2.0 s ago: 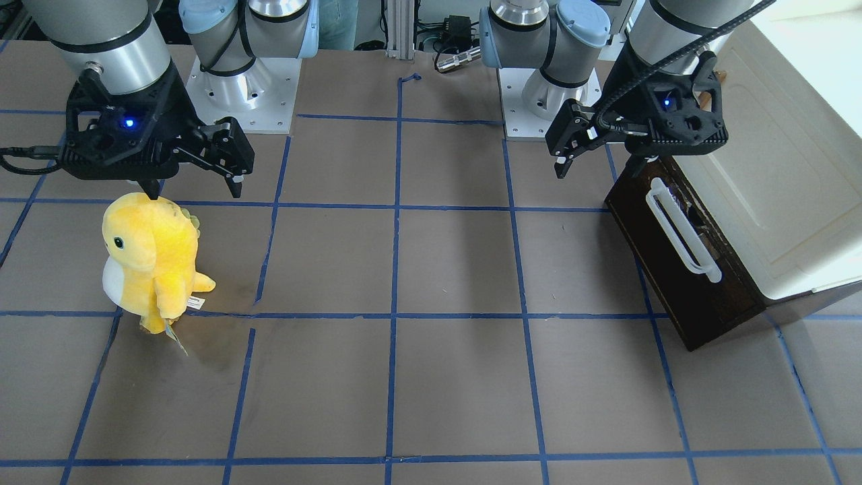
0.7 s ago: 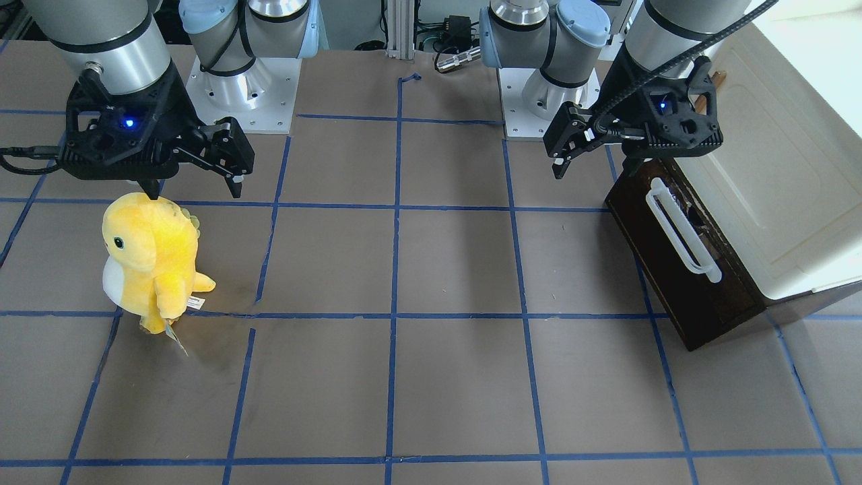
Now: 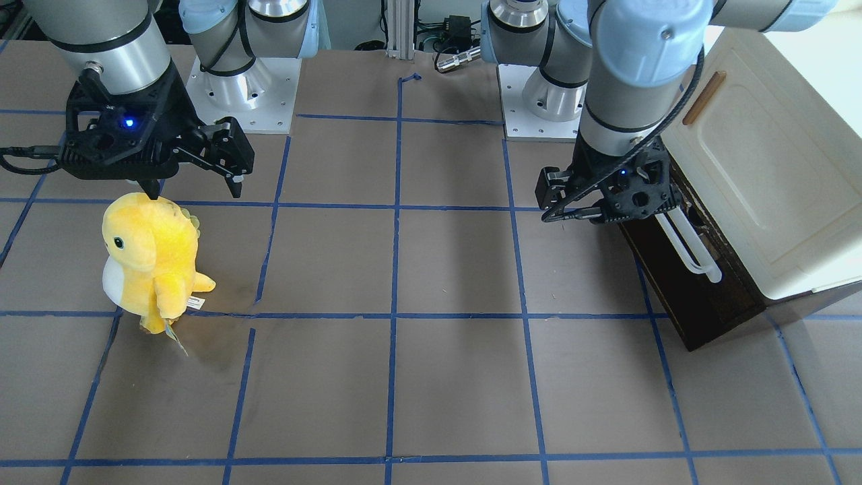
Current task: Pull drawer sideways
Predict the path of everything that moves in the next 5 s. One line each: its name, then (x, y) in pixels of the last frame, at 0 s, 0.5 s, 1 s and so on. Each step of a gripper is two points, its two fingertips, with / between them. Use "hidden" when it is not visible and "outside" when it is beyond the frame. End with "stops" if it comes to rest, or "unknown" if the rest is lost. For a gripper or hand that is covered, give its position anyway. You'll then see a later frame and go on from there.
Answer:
right gripper: (572, 224)/(622, 226) (606, 226)/(631, 223) (640, 228)/(639, 220) (654, 232)/(647, 224) (662, 236)/(655, 229) (670, 238)/(663, 233) (678, 238)/(671, 234) (685, 238)/(679, 234) stops

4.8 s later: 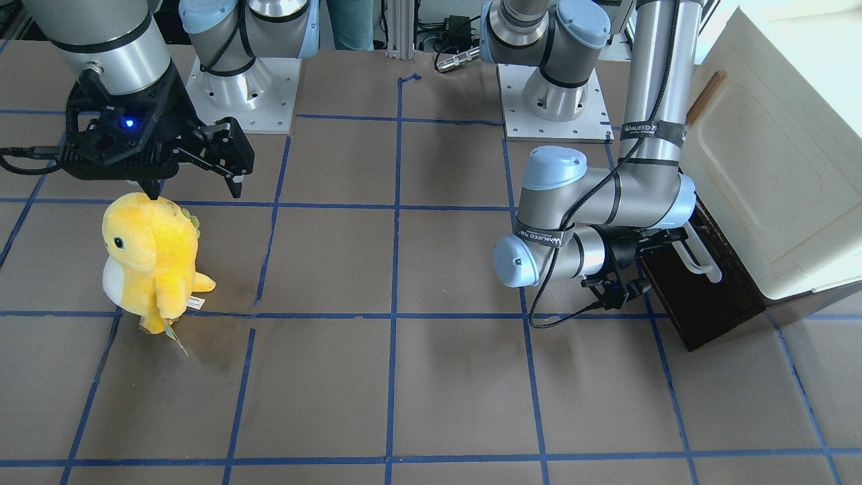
dark brown drawer with white handle: (745, 226) (745, 226) (744, 226) (743, 226) (741, 227) (740, 227) (737, 228) (733, 229) (728, 230) (723, 230) (719, 231)
right gripper: (687, 237)/(681, 234) (685, 235)/(680, 234) (682, 234)/(678, 233) (680, 236)/(676, 234) (678, 236)/(674, 235) (675, 237)/(671, 235) (673, 237)/(669, 236) (667, 237)/(663, 236) (662, 238)/(658, 236) (657, 238)/(653, 236) (653, 238)/(649, 236)

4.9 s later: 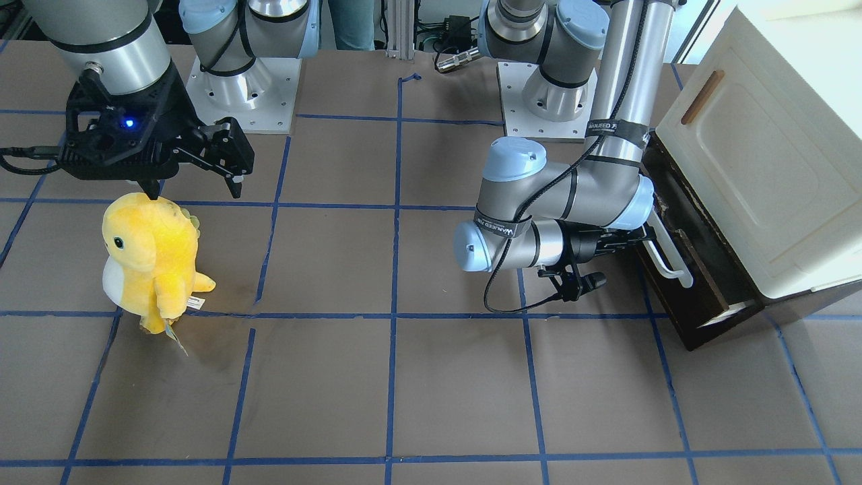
dark brown drawer with white handle: (719, 230) (716, 231) (713, 232) (712, 232) (711, 232) (708, 233) (706, 233) stops
right gripper: (653, 238)/(649, 236) (650, 238)/(646, 236) (648, 238)/(643, 236) (646, 238)/(642, 236) (645, 238)/(641, 236) (642, 238)/(638, 236) (640, 239)/(636, 236) (637, 239)/(633, 237) stops

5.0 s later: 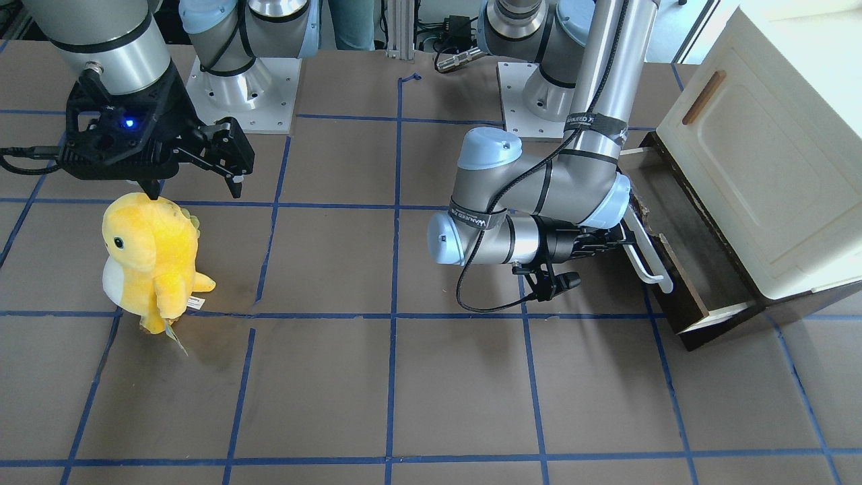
dark brown drawer with white handle: (700, 234) (697, 235) (695, 236) (694, 236) (691, 237) (687, 238) (683, 239) stops
right gripper: (633, 241)/(629, 238) (630, 242)/(626, 239) (628, 243)/(624, 240) (627, 244)/(623, 241) (624, 245)/(620, 242) (622, 242)/(617, 240) (621, 235)/(614, 234) (620, 228)/(611, 228) (610, 217)/(600, 213) (592, 198)/(570, 192) (566, 177)/(578, 173)

